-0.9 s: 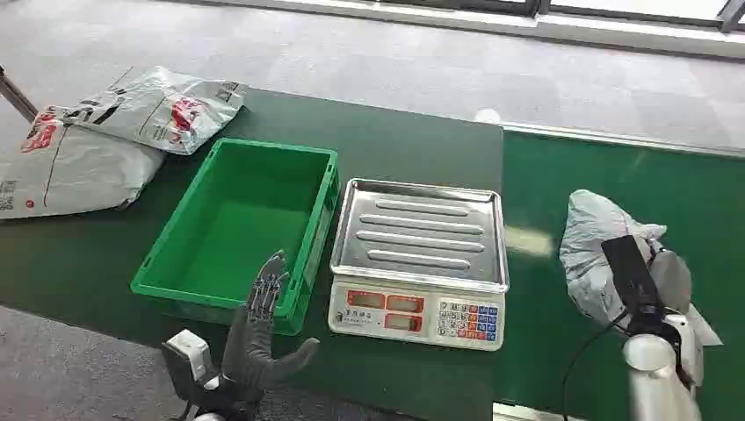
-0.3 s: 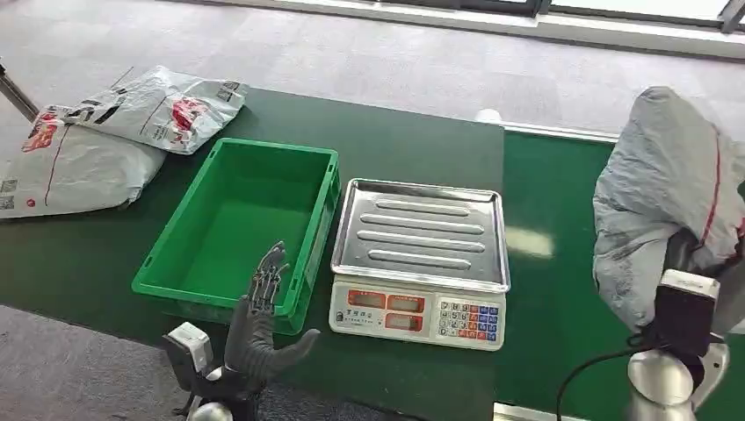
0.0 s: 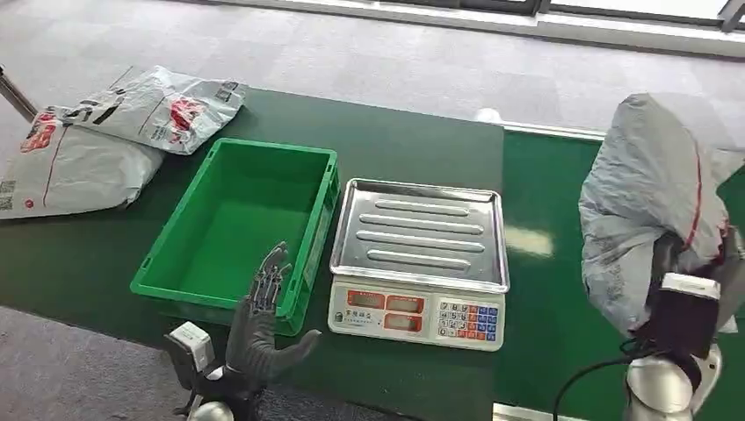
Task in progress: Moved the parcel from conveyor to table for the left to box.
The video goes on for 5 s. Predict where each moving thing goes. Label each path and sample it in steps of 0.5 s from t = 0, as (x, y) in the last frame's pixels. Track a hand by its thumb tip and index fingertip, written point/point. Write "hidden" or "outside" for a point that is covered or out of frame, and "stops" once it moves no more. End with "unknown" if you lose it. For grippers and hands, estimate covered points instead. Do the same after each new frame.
grey plastic parcel with red print: (656, 212) (495, 228) (442, 228) (441, 240) (440, 247) (444, 247) (445, 261) (443, 270) (445, 271) stops
pale grey plastic mailer bag: hidden hidden hidden hidden hidden hidden (743, 274) (741, 279) (737, 286) (734, 291) (731, 297)
left robot hand: (318, 334)/(284, 243) (329, 334)/(302, 241) (331, 331)/(304, 240) (331, 331)/(304, 239) (330, 330)/(303, 237) (329, 316)/(299, 226) (325, 299)/(288, 208) (327, 287)/(289, 194) (353, 276)/(316, 195) (393, 267)/(357, 207) (432, 257)/(397, 219)
right robot hand: (668, 236)/(722, 221) (512, 224)/(538, 200) (461, 219)/(482, 193) (448, 235)/(480, 175) (439, 243)/(477, 162) (444, 233)/(492, 150) (481, 208)/(556, 132) (531, 193)/(634, 127) (557, 200)/(676, 144) (567, 217)/(693, 170) (577, 235)/(709, 195)

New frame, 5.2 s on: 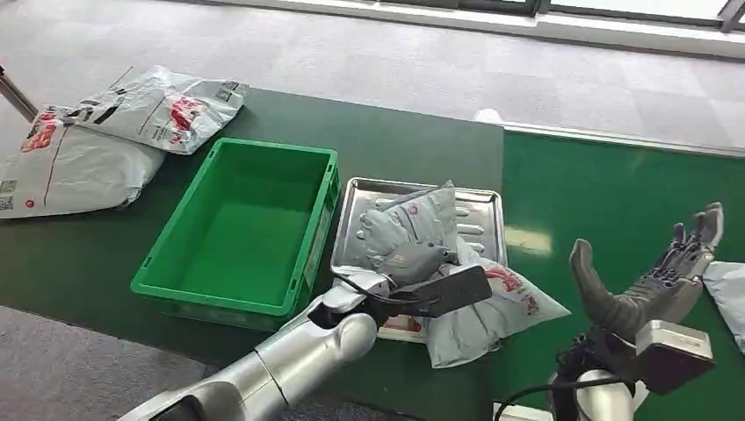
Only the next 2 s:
grey plastic parcel with red print: (449, 276) (397, 216) (344, 157) (287, 124) (223, 131)
pale grey plastic mailer bag: (730, 299) (726, 304) (722, 309) (718, 313) (714, 316)
left robot hand: (448, 254)/(413, 223) (385, 201)/(361, 173) (321, 148)/(308, 123) (259, 116)/(252, 94) (198, 114)/(190, 98)
right robot hand: (581, 242)/(716, 206) (588, 247)/(722, 214) (594, 253)/(728, 222) (597, 259)/(729, 229) (592, 266)/(719, 234)

